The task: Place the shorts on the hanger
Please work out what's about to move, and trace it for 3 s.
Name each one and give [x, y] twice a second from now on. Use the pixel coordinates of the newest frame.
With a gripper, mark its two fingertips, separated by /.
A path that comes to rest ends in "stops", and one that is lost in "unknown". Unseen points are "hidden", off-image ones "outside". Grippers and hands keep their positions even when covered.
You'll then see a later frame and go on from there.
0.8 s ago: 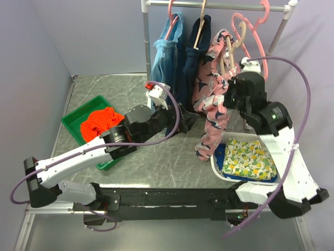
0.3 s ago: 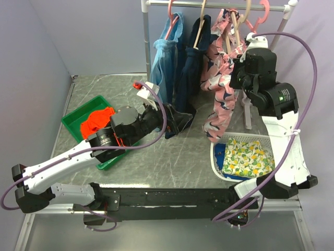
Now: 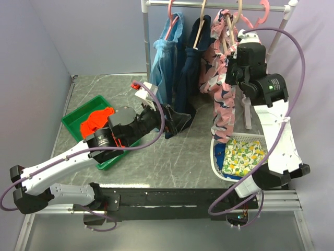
robot's left gripper: [173, 107]/[190, 115] [173, 107]/[189, 114] [172, 106]/[189, 114] [172, 106]/[189, 114] [172, 106]/[189, 113] [163, 104]/[180, 110] [149, 108]/[166, 112]
robot's right gripper: [230, 72]/[231, 72] [227, 65]/[228, 65] [223, 66]/[224, 66] [222, 66]/[223, 66] [218, 66]/[225, 67] [217, 76]/[238, 81] [218, 116]/[234, 121]

